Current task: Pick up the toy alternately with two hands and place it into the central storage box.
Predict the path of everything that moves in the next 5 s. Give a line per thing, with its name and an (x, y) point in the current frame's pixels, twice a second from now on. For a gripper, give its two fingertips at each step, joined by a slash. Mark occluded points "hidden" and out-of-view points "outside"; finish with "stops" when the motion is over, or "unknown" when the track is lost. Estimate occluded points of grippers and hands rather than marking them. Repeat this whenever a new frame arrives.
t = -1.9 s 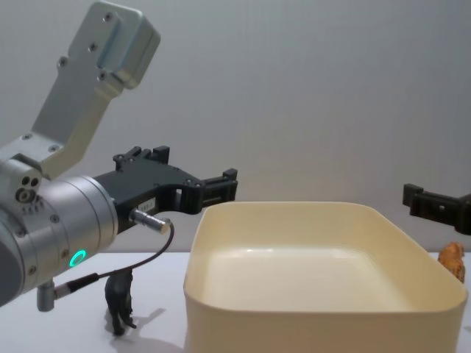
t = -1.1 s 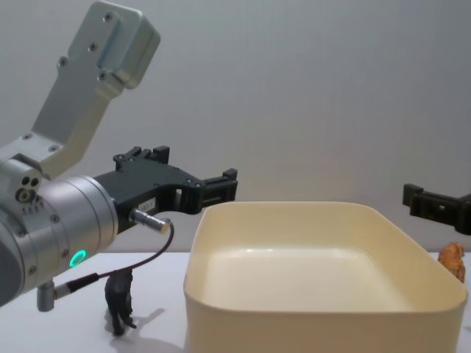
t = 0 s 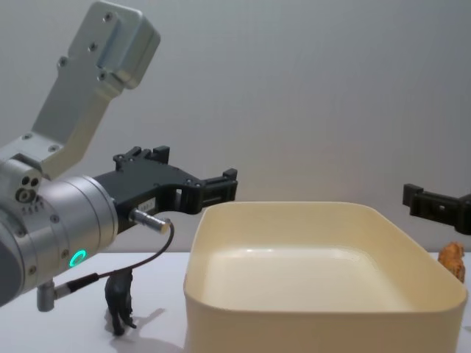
tan toy cow: hidden hidden hidden hidden hidden hidden hidden hidden hidden (452, 203) (350, 284)
right gripper: (407, 195)/(470, 186) outside outside outside outside outside outside outside outside (443, 197)/(459, 192) (338, 194)/(369, 184)

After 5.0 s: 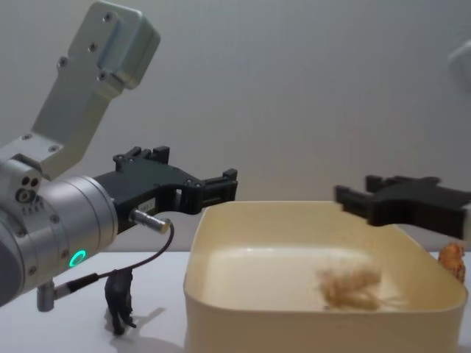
tan toy cow: (350, 284) (341, 291) stops
orange toy tiger: (452, 268) (452, 268) (452, 268) (452, 268) (452, 268) (452, 268) (452, 268) (452, 268) (450, 266) (450, 262) (448, 210)
right gripper: (338, 194)/(369, 184) (293, 202)/(341, 184) (320, 193)/(373, 176) (390, 186)/(446, 172) (432, 214)/(468, 203) (444, 237)/(470, 226) (441, 251)/(470, 238) (437, 264)/(470, 250) (436, 264)/(461, 254) (436, 258)/(457, 252) (433, 206)/(455, 200)

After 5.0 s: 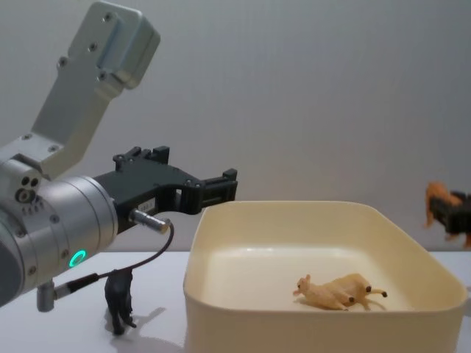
orange toy tiger: (448, 210) (405, 161) (339, 164) (268, 251) (254, 271) stops
left gripper: (163, 156)/(231, 180) (163, 156)/(231, 180) (163, 156)/(231, 180) (163, 156)/(231, 180) (163, 156)/(231, 180) (163, 156)/(231, 180) (150, 161)/(220, 182) (128, 182)/(199, 198) (107, 222)/(175, 233) (90, 256)/(157, 263) (92, 266)/(158, 273)
right gripper: (433, 206)/(455, 200) (389, 154)/(411, 149) (322, 155)/(342, 150) (280, 165)/(314, 158) (310, 148)/(356, 142) (354, 138)/(405, 133) (377, 136)/(430, 133) (384, 135)/(438, 132) stops

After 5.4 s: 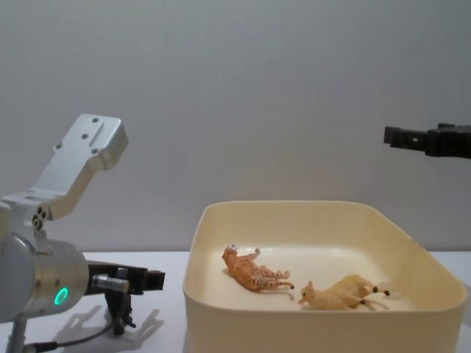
black toy panther: (119, 298) (121, 284) (123, 271) (130, 246) (156, 173) (184, 109) (216, 99) (244, 129) (266, 269) (299, 307) (313, 313)
left gripper: (94, 274)/(159, 280) (106, 263)/(154, 267) (117, 251)/(149, 254) (131, 228)/(150, 229) (155, 156)/(172, 157) (182, 92)/(198, 93) (215, 82)/(229, 82) (242, 88)/(255, 88) (251, 108)/(275, 108) (249, 117)/(283, 118) (247, 121)/(284, 122)

